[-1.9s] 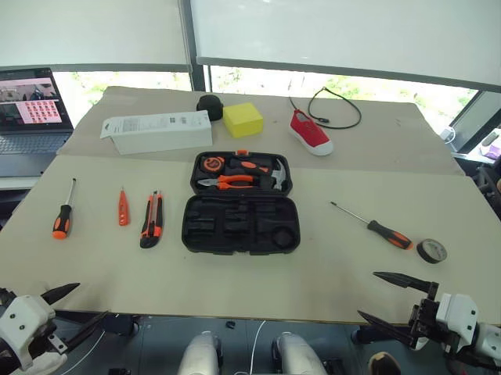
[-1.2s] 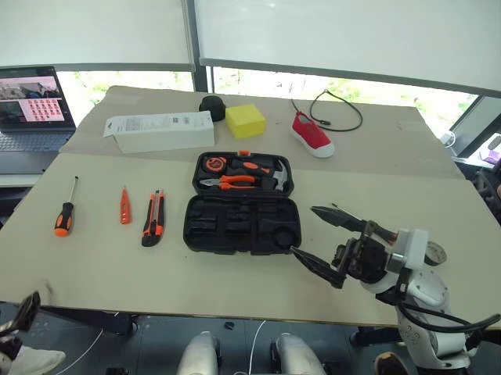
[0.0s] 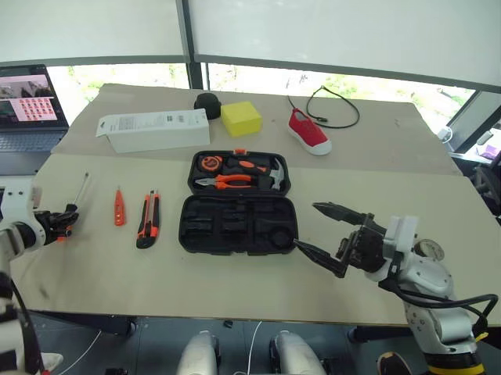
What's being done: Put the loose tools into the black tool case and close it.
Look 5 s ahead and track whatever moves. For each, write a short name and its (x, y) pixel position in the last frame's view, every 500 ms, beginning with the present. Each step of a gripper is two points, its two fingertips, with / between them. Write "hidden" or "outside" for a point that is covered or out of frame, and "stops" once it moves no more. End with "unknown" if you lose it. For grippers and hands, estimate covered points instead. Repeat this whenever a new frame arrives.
black tool case: (241, 204) (243, 203) (245, 202) (249, 200) (251, 200) (252, 201) (248, 202) (247, 202) stops
black and orange screwdriver: (71, 210) (145, 206) (219, 202) (237, 201) (239, 201) (240, 203) (237, 204) (236, 205) (236, 205) (233, 205) (231, 205)
black and orange screwdriver: (377, 228) (377, 228) (377, 228) (377, 228) (377, 228) (377, 228) (377, 228) (377, 228) (377, 228) (374, 217) (336, 198)
left gripper: (78, 214)/(71, 230) (143, 208)/(138, 218) (208, 201)/(206, 207) (227, 199)/(224, 204) (237, 197)/(230, 205) (241, 199)/(234, 205) (196, 212)/(198, 236) (184, 221)/(192, 256) (197, 221)/(207, 259) (196, 220)/(206, 259) (185, 225)/(197, 262)
right gripper: (312, 204)/(294, 240) (332, 202)/(311, 236) (352, 200)/(329, 233) (352, 201)/(328, 233) (350, 203)/(326, 233) (349, 206)/(325, 236) (418, 258)/(389, 282) (443, 248)/(415, 270) (411, 224)/(393, 242) (388, 215)/(377, 227) (347, 196)/(341, 207)

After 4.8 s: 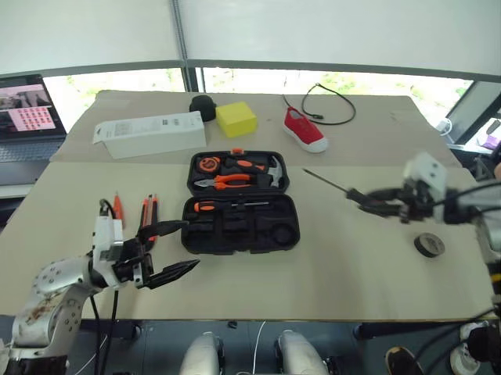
black and orange screwdriver: (353, 195) (312, 201) (270, 206) (253, 210) (251, 213) (249, 216) (249, 216) (250, 215) (253, 215) stops
orange voltage tester pen: (123, 208) (123, 208) (123, 208) (123, 208) (123, 208) (123, 208) (123, 208) (123, 208) (122, 207) (135, 207) (169, 210)
left gripper: (189, 223)/(200, 261) (178, 228)/(192, 263) (166, 232)/(185, 265) (160, 234)/(180, 265) (155, 236)/(176, 266) (151, 237)/(173, 267) (63, 280)/(95, 288) (47, 272)/(70, 270) (113, 215)/(114, 220) (142, 206)/(142, 213) (173, 209)/(173, 218)
right gripper: (366, 195)/(359, 206) (317, 199)/(314, 209) (269, 204)/(269, 211) (247, 206)/(250, 213) (241, 208)/(247, 215) (236, 209)/(244, 216) (279, 207)/(278, 231) (307, 192)/(298, 229) (304, 170)/(294, 212) (300, 174)/(292, 215) (308, 184)/(301, 225)

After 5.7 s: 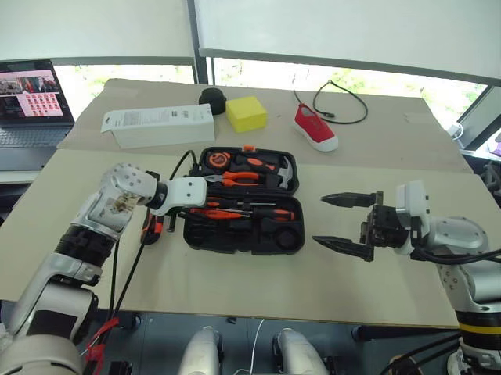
orange voltage tester pen: (218, 214) (219, 215) (220, 222) (221, 223) (222, 223) (223, 223) (223, 225) (218, 226) (224, 225) stops
left gripper: (217, 213)/(217, 223) (216, 211)/(216, 225) (218, 196)/(219, 222) (220, 193)/(224, 221) (222, 212)/(226, 224) (225, 218)/(227, 226) (227, 220)/(227, 227) (159, 211)/(173, 231) (68, 249)/(100, 262) (130, 219)/(136, 231) (162, 214)/(157, 231)
right gripper: (320, 198)/(312, 237) (318, 195)/(310, 233) (313, 192)/(304, 230) (312, 191)/(302, 228) (312, 191)/(302, 228) (312, 192)/(302, 230) (312, 194)/(302, 231) (332, 206)/(322, 243) (336, 225)/(329, 263) (326, 189)/(316, 229) (322, 176)/(310, 217)

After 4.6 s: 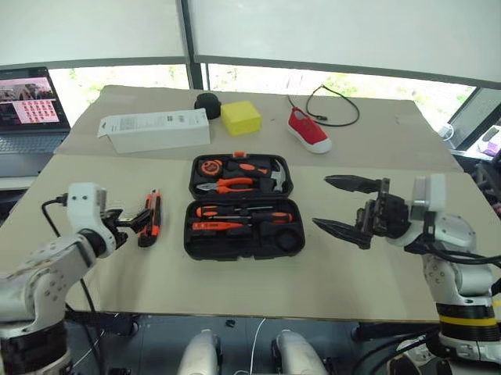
orange and black utility knife: (152, 220) (155, 216) (184, 225) (214, 233) (235, 241) (239, 245) (241, 245) (239, 245) (239, 247) (235, 247) (234, 248)
left gripper: (149, 209)/(148, 221) (165, 216)/(160, 234) (188, 223)/(185, 240) (212, 231)/(210, 246) (228, 237)/(228, 252) (241, 235)/(244, 254) (246, 238)/(245, 245) (248, 240)/(246, 245) (229, 212)/(235, 233) (194, 218)/(196, 257) (215, 221)/(218, 261)
right gripper: (324, 179)/(312, 220) (321, 176)/(309, 216) (316, 190)/(307, 229) (312, 204)/(305, 242) (308, 214)/(303, 252) (311, 212)/(306, 250) (318, 208)/(313, 249) (319, 216)/(314, 256) (378, 221)/(361, 253) (474, 283)/(440, 297) (470, 265)/(441, 279)

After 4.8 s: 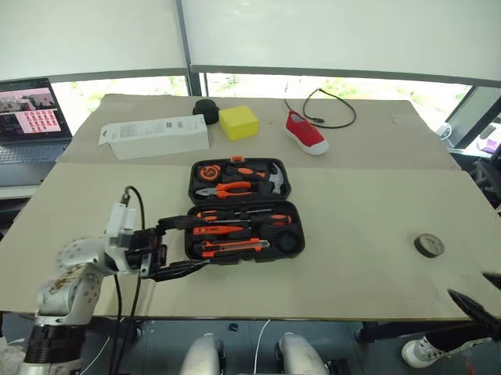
roll of black tape: (430, 245) (434, 249) (437, 251) (431, 253) (425, 255) (425, 256) (382, 236) (314, 230) (290, 239) stops
left gripper: (207, 221)/(210, 261) (226, 221)/(230, 262) (236, 220)/(242, 262) (236, 220)/(241, 262) (235, 221)/(240, 264) (234, 224)/(239, 266) (227, 226)/(232, 268) (220, 231)/(225, 270) (218, 233)/(224, 272) stops
right gripper: (482, 273)/(448, 290) (451, 253)/(431, 263) (430, 241)/(418, 245) (429, 239)/(420, 245) (431, 240)/(421, 255) (426, 250)/(412, 269) (381, 235)/(373, 245) (314, 229)/(309, 240) (292, 236)/(287, 249) stops

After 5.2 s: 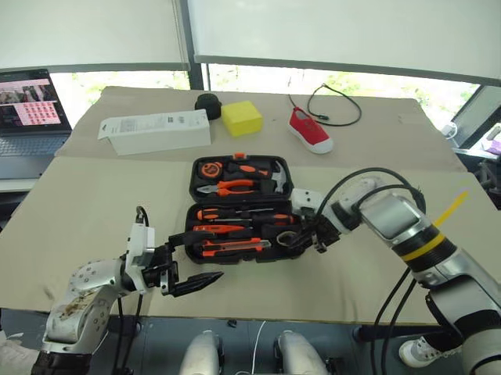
left gripper: (216, 234)/(223, 273) (214, 233)/(222, 271) (211, 231)/(220, 270) (208, 230)/(218, 269) (206, 230)/(216, 268) (206, 230)/(216, 267) (206, 228)/(217, 267) (204, 229)/(216, 266) (202, 228)/(214, 266) (200, 229)/(212, 266) (198, 230)/(210, 266)
right gripper: (293, 237)/(287, 248) (288, 232)/(289, 249) (279, 236)/(279, 246) (277, 238)/(277, 243) (286, 238)/(287, 242) (286, 237)/(288, 241) (284, 239)/(285, 243) (281, 236)/(283, 240) (274, 236)/(275, 240) (275, 234)/(276, 238) (283, 242)/(284, 245)

